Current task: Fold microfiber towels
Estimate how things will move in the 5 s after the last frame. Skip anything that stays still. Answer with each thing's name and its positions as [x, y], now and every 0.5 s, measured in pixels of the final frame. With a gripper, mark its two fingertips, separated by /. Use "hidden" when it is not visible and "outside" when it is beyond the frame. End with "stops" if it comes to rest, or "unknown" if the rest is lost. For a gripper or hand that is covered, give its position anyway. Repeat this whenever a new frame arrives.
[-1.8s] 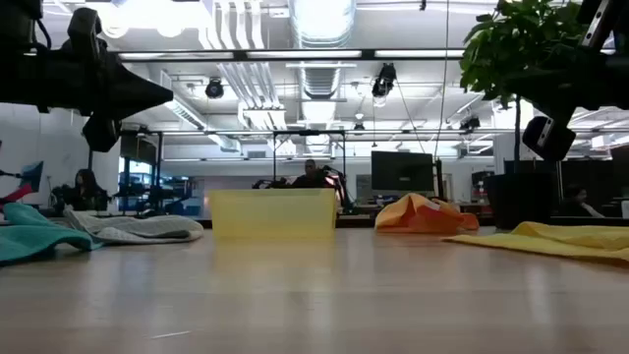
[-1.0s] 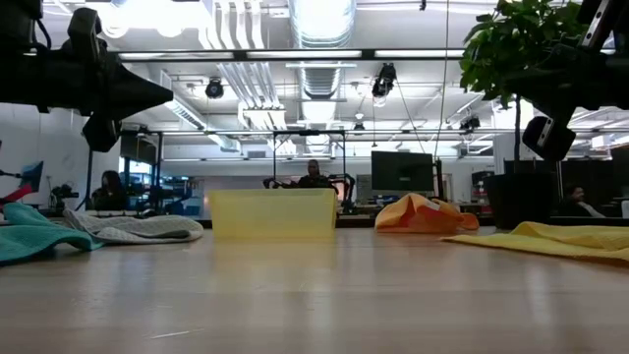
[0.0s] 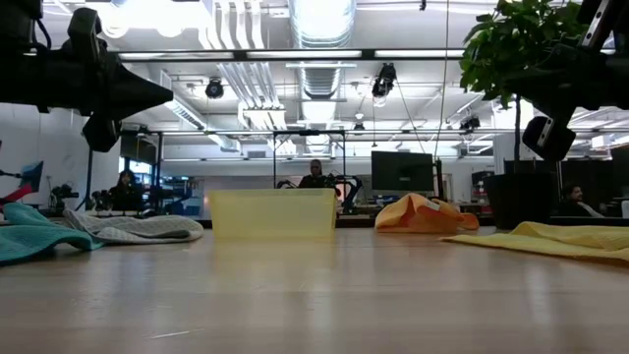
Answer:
robot's left gripper: [174, 110]/[174, 110] [174, 110]/[174, 110] [174, 109]/[174, 109] [154, 21]/[154, 21] outside [129, 73]/[129, 73] [105, 108]/[114, 110] [83, 154]/[96, 158] [53, 198]/[62, 203] [60, 208]/[72, 214] [70, 215]/[81, 218]
robot's right gripper: [503, 85]/[502, 88] [487, 46]/[486, 48] [487, 56]/[487, 58] [516, 13]/[515, 15] outside outside [447, 3]/[447, 5] [447, 0]/[447, 3] outside/[447, 2] outside outside

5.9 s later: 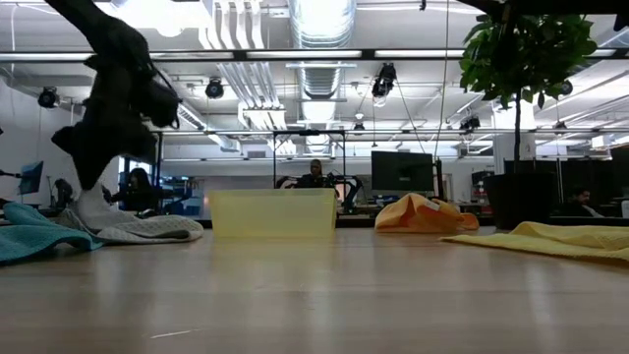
gray waffle-weave towel: [128, 223] [138, 202] [153, 184] [158, 179] [158, 174] [160, 168] [161, 159] [161, 153] [159, 151] [161, 147] [180, 136]
robot's left gripper: [83, 182]/[83, 182] [120, 125]/[120, 125] [152, 91]/[152, 91] [168, 87]/[168, 87] [170, 80]/[170, 80] [180, 63]/[180, 63] [178, 43]/[178, 43] [172, 29]/[172, 29] [171, 29]/[171, 29] [171, 27]/[171, 27] [171, 20]/[171, 20]
robot's right gripper: outside outside outside [166, 43]/[185, 54] [163, 66]/[182, 73] [168, 79]/[187, 85] [187, 118]/[206, 121] [178, 134]/[192, 136] [187, 165]/[198, 164] [204, 201]/[209, 200] [234, 113]/[234, 113]

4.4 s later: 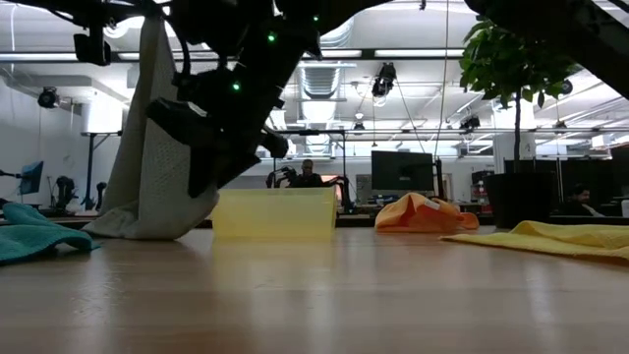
gray waffle-weave towel: [157, 149] [176, 139] [202, 121] [252, 84] [286, 80] [336, 82] [378, 160] [372, 162] [366, 163] [364, 162] [352, 156]
robot's left gripper: [172, 27]/[172, 27] [171, 25]/[171, 25] outside outside outside outside [173, 16]/[173, 16] [211, 45]/[211, 45] [322, 73]/[322, 70] [320, 103]/[324, 95] [313, 154]/[317, 154]
robot's right gripper: [195, 195]/[204, 195] [219, 136]/[219, 136] [333, 41]/[333, 41] [387, 9]/[387, 9] [399, 17]/[399, 17] outside [465, 72]/[465, 72] [453, 67]/[453, 67] [425, 55]/[425, 55] [421, 45]/[421, 45] [415, 37]/[415, 37]

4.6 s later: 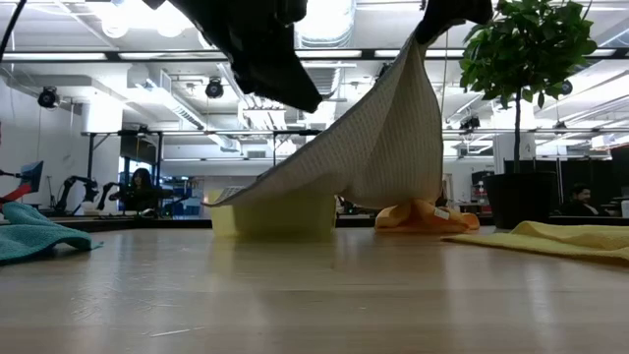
gray waffle-weave towel: [364, 161] [350, 155] [336, 148] [327, 139] [342, 122] [358, 105] [345, 128] [314, 177] [305, 236] [302, 249] [300, 261]
robot's left gripper: [314, 111]/[319, 105] [295, 167]/[301, 171] [257, 178]/[258, 180] [216, 110]/[216, 110] [203, 27]/[203, 27] outside outside outside [151, 117]/[151, 117] [164, 194]/[164, 194] [182, 200]/[181, 202]
robot's right gripper: [420, 44]/[420, 44] [416, 34]/[416, 34] [424, 25]/[424, 25] [421, 38]/[421, 38] outside outside outside outside [514, 93]/[514, 93] [476, 171]/[476, 171] [447, 177]/[449, 178]

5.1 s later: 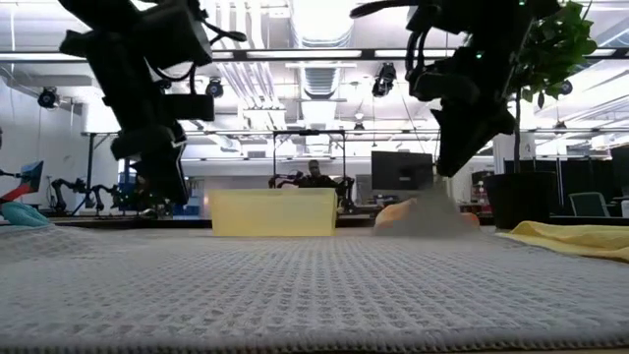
gray waffle-weave towel: [300, 264] [300, 265] [300, 265] [300, 265] [300, 265] [300, 265] [300, 265] [300, 265] [300, 265] [305, 246] [312, 221]
robot's left gripper: [184, 199]/[182, 202] [121, 173]/[110, 164] outside outside outside outside outside outside outside outside outside
robot's right gripper: [442, 176]/[445, 176] [458, 107]/[458, 116] [596, 96]/[578, 110] [611, 107]/[586, 119] [610, 87]/[583, 104] outside/[622, 92] outside outside outside outside outside

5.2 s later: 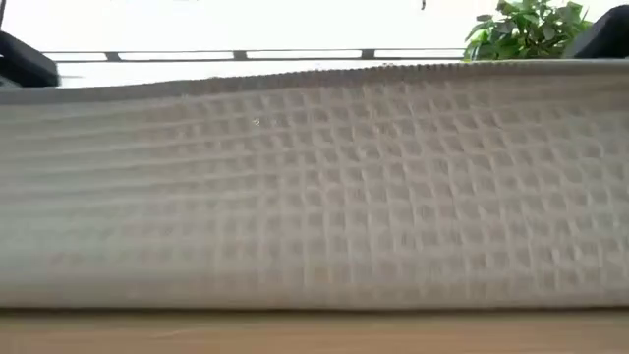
gray waffle-weave towel: [314, 211] [313, 222] [311, 233] [310, 244] [310, 242] [310, 239] [308, 241] [306, 245] [305, 248] [264, 258] [252, 263]
robot's left gripper: outside [32, 154]/[32, 154] [93, 177]/[93, 177] [139, 189]/[139, 189] [144, 188]/[144, 188] [152, 214]/[152, 214] [167, 198]/[162, 203] [156, 205]/[156, 205] [126, 251]/[126, 251] [55, 289]/[55, 289] [131, 165]/[131, 165]
robot's right gripper: outside [623, 145]/[622, 145] [534, 184]/[534, 185] [489, 195]/[489, 195] [477, 202]/[477, 202] [483, 215]/[483, 215] [463, 198]/[463, 198] [442, 202]/[442, 202] [443, 255]/[443, 255] [414, 247]/[414, 247] [389, 185]/[389, 185]

